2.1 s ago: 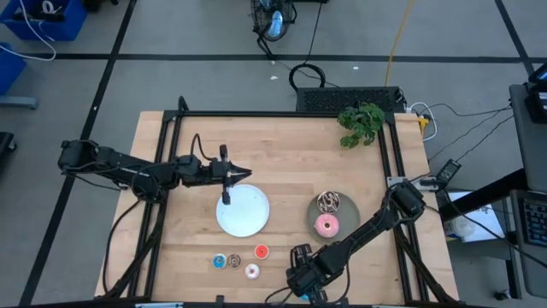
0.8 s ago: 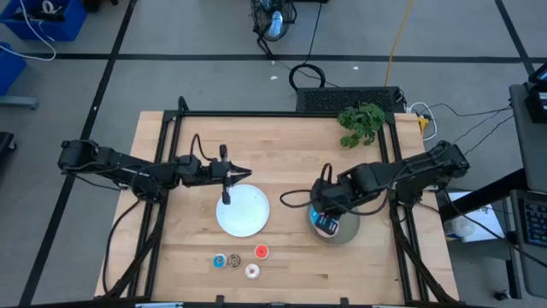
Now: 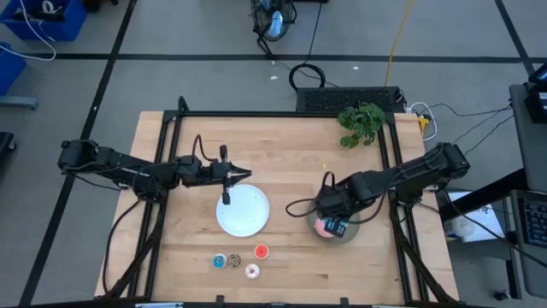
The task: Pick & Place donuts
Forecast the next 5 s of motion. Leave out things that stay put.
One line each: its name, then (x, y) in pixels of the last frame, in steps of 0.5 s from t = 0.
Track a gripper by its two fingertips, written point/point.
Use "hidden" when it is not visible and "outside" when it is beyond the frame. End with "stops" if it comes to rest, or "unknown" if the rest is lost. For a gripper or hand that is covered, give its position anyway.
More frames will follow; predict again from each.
large blue donut: (336, 220) (343, 221) (348, 222) stops
robot's right gripper: (338, 212)/(338, 211) (354, 214)/(354, 214) (350, 214)/(351, 214) (347, 217)/(347, 216) (347, 222)/(350, 213) (351, 219)/(354, 208) (331, 202)/(331, 191) (338, 200)/(338, 200) (338, 198)/(338, 198) (347, 195)/(347, 195) (351, 190)/(351, 190)

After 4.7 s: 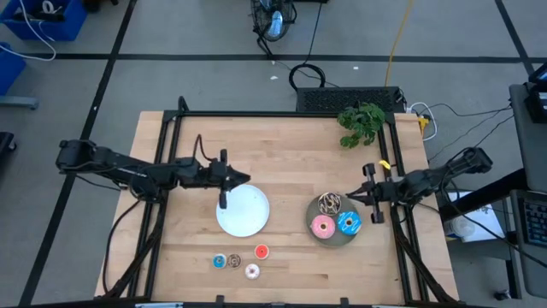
robot's left gripper: (252, 176)/(252, 178) (251, 171)/(251, 173) (249, 177)/(249, 179) (240, 190)/(240, 190) (245, 223)/(245, 223) (222, 234)/(222, 237) (214, 239)/(215, 252) (217, 250)/(218, 268) (219, 253)/(220, 270) (220, 251)/(221, 268) (221, 253)/(222, 263)
robot's right gripper: (349, 193)/(349, 193) (347, 193)/(347, 193) (353, 186)/(353, 186) stops

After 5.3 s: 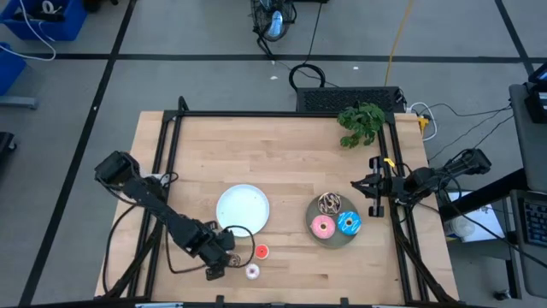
robot's left gripper: (222, 253)/(223, 259) (231, 222)/(233, 228) (241, 190)/(245, 196) (245, 197)/(247, 203) (242, 193)/(248, 207) (242, 196)/(248, 212) (240, 237)/(240, 247) (247, 255)/(246, 266) (244, 255)/(241, 272) (238, 253)/(236, 271) (234, 250)/(233, 268)

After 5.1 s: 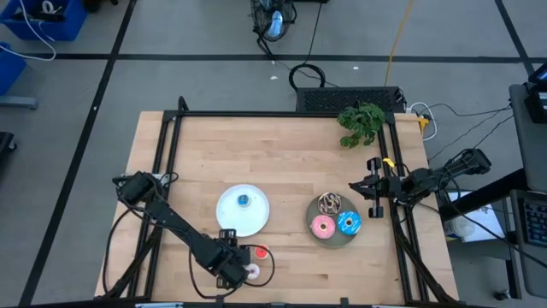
robot's left gripper: (234, 250)/(233, 268) (238, 249)/(236, 267) (238, 251)/(236, 268) (241, 252)/(240, 259) (245, 248)/(244, 253) (249, 221)/(249, 225) (252, 211)/(252, 215) (256, 212)/(255, 222) (257, 207)/(256, 222) (267, 216)/(267, 232) (261, 241)/(258, 258)

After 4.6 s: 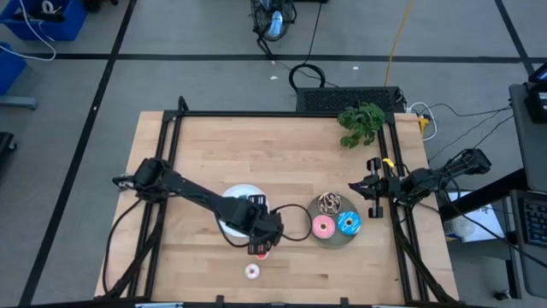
robot's left gripper: (266, 218)/(266, 234) (260, 244)/(258, 261) (257, 259)/(255, 277) (255, 262)/(252, 279) (255, 265)/(252, 282) (255, 264)/(251, 280) (252, 268)/(251, 277) (249, 254)/(248, 262) (235, 221)/(235, 229) (230, 212)/(230, 219) (233, 209)/(234, 218)

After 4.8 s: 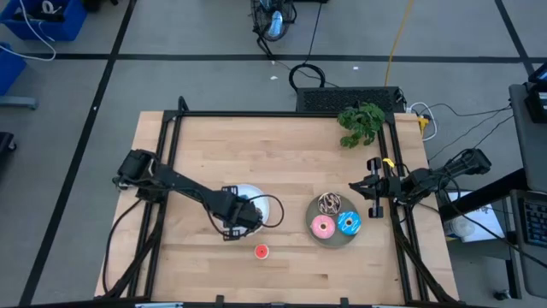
robot's left gripper: (233, 210)/(233, 218) (230, 204)/(230, 220) (240, 206)/(239, 224) (259, 217)/(258, 235) (256, 208)/(257, 227) (270, 217)/(269, 238) (277, 228)/(276, 247) (269, 237)/(266, 255) (271, 245)/(266, 262) (268, 243)/(263, 260) (267, 246)/(263, 258)

